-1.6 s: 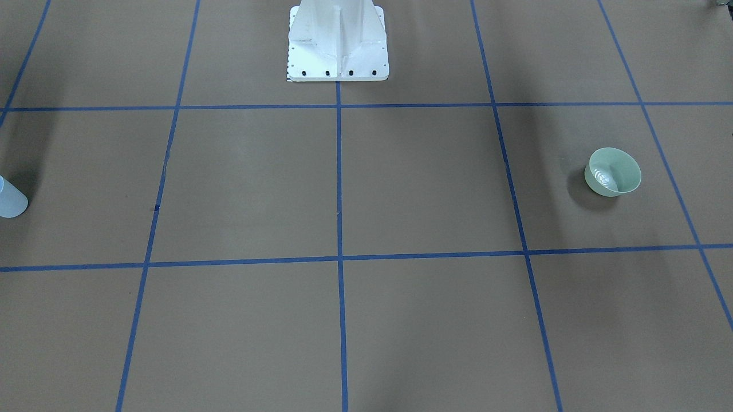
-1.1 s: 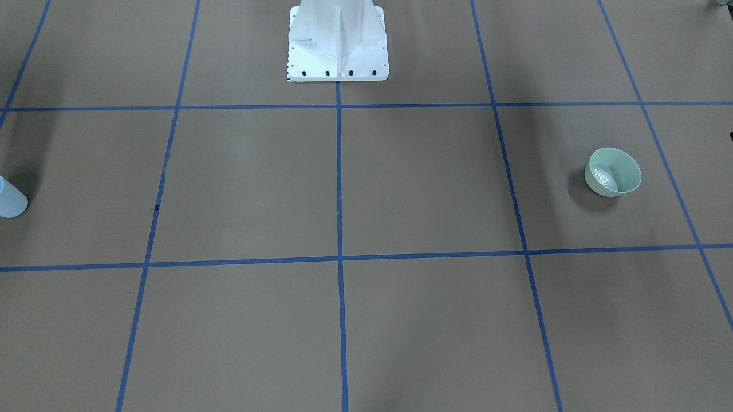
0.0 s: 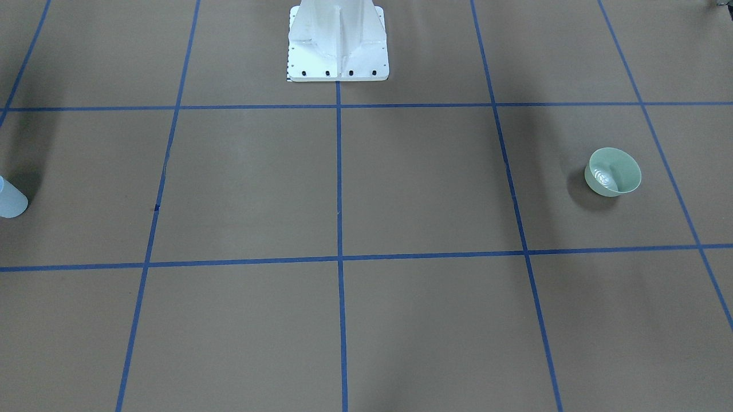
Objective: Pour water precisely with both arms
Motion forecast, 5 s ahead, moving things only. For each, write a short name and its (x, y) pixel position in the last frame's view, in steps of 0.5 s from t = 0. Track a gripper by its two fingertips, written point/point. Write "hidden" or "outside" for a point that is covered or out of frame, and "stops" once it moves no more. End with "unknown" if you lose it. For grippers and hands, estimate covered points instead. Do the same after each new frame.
pale green bowl: (613, 172) (613, 172) (613, 172) (613, 172) (605, 171) (597, 170) (578, 173) (528, 182) (451, 186) (373, 191) (334, 194)
robot's left gripper: outside outside/(728, 163) (712, 188)/(674, 176) (671, 187)/(635, 179) (648, 186)/(617, 179) (623, 183)/(620, 182) (599, 179)/(598, 179) (553, 192)/(552, 192) (426, 189)/(425, 189) (358, 192)/(357, 192) (356, 206)/(353, 205)

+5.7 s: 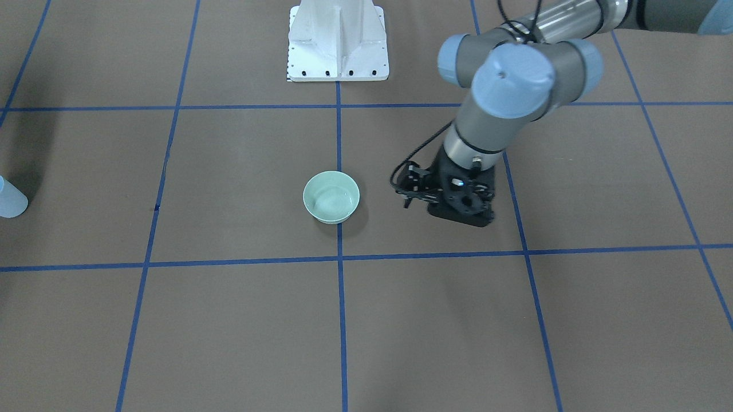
robot's left gripper: (459, 218)/(412, 205) (657, 226)/(602, 210) outside outside outside outside outside outside outside outside outside
robot's right gripper: outside outside outside (19, 167)/outside (31, 173)/outside (25, 188)/outside (18, 194)/outside (12, 201)/outside (12, 209)/outside (5, 211)/outside outside

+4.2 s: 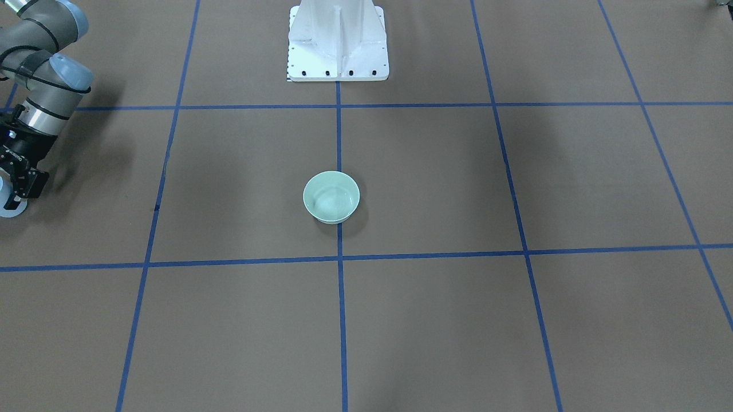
light blue cup: (5, 197) (3, 203) (1, 209) (15, 213) (66, 211) (118, 210) (172, 199) (227, 181) (272, 184) (292, 175) (305, 166)
robot's right gripper: (9, 210)/outside outside outside outside (69, 253)/(30, 247) (136, 234)/(95, 242) (209, 196)/(179, 218) (248, 180)/(227, 206) (289, 185)/(268, 209) (312, 171)/(291, 193) (310, 163)/(290, 184)

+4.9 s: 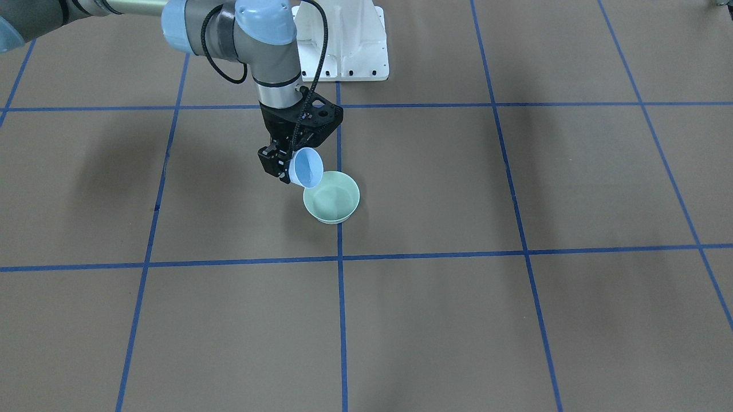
light blue cup: (305, 167) (305, 162) (305, 156) (305, 151) (312, 145) (320, 138) (298, 146) (271, 157) (244, 168) (185, 183) (120, 200)
robot's right gripper: (310, 166)/(290, 186) (310, 162)/(291, 181) (314, 159)/(294, 178) (316, 149)/(295, 167) (321, 142)/(300, 158) (328, 137)/(308, 152) (333, 148)/(311, 163) (302, 163)/(274, 178) (265, 169)/(229, 181) (215, 194)/(174, 199) (148, 216)/(107, 211)

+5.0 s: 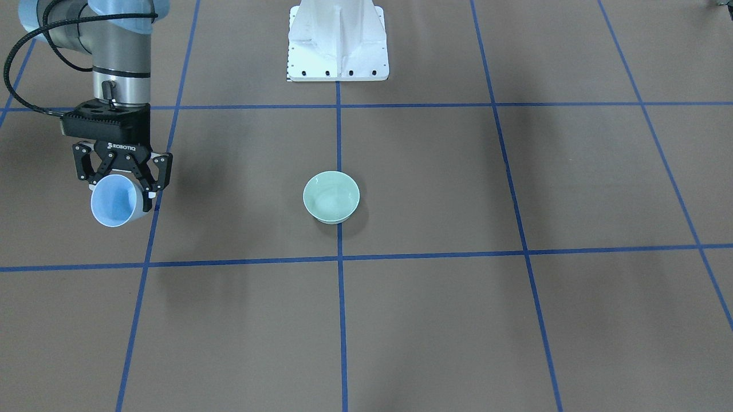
light blue cup: (118, 200) (109, 207) (100, 213) (90, 220) stops
robot's left gripper: outside outside outside outside outside outside outside outside/(728, 154) (682, 191)/(640, 175) (563, 199)/(522, 189) (447, 194)/(405, 192)
robot's right gripper: (146, 216)/(105, 211) (110, 228)/(74, 221) (106, 235)/(71, 229) (107, 234)/(63, 225) (105, 228)/(59, 220) (83, 240)/(30, 234) (24, 246)/outside outside outside outside outside

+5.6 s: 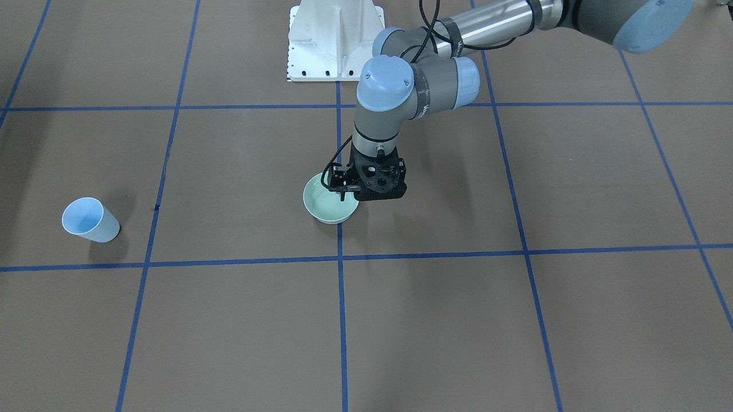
pale green bowl: (331, 197) (331, 197) (338, 192) (346, 188) (440, 184) (514, 186) (588, 189) (627, 194) (630, 201) stops
robot's left gripper: (378, 196)/(338, 199) (366, 196)/(339, 198) (350, 196)/(349, 196) (369, 191)/(367, 190) (472, 190)/(470, 190) (564, 193)/(563, 193) (633, 203)/(632, 203) (648, 208)/(646, 207) (662, 216)/(643, 206) outside/(700, 206) outside

